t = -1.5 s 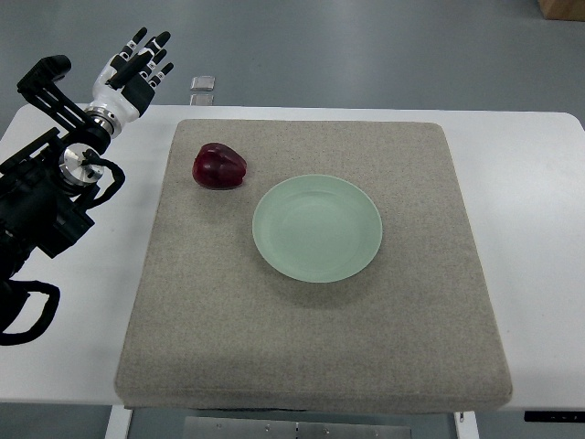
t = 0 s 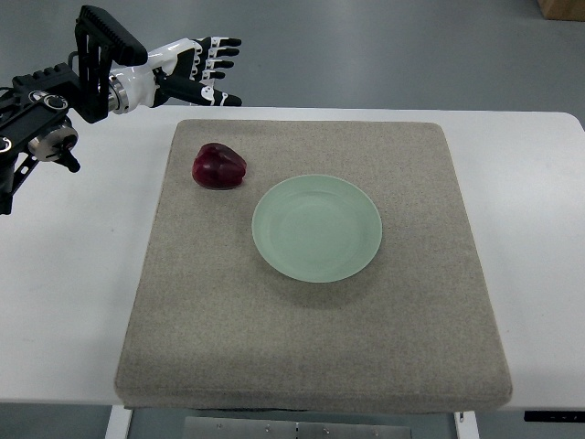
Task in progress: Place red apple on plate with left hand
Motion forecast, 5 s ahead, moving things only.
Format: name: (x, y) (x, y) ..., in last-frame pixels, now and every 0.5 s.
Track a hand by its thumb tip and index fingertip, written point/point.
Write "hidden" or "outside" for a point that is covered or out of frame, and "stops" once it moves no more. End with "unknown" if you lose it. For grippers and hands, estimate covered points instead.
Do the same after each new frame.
dark red apple: (219, 166) (219, 166) (219, 166) (219, 166) (219, 166) (218, 166) (236, 147) (277, 160) (303, 181) (315, 202) (318, 213)
black and white robot hand: (240, 102)/(239, 42) (232, 153)/(255, 94) (223, 189)/(262, 135) (220, 199)/(264, 150) (218, 197)/(261, 149) (219, 193)/(249, 162) (237, 175)/(266, 142) (275, 190)/(310, 157) (300, 210)/(336, 178) (308, 231)/(348, 198) (306, 240)/(358, 196)

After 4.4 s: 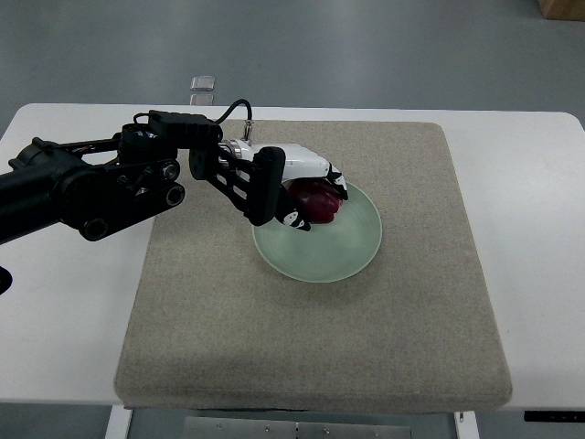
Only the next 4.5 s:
dark red apple: (314, 199) (317, 211) (319, 218) stops
black and white robot hand: (309, 229)/(346, 198) (307, 238)/(356, 197) (302, 226)/(352, 174) (292, 182)/(328, 121) (283, 138)/(303, 68) (268, 60)/(239, 0) (235, 41)/(196, 15) (194, 5)/(168, 9) (188, 8)/(164, 12) (185, 11)/(162, 14)

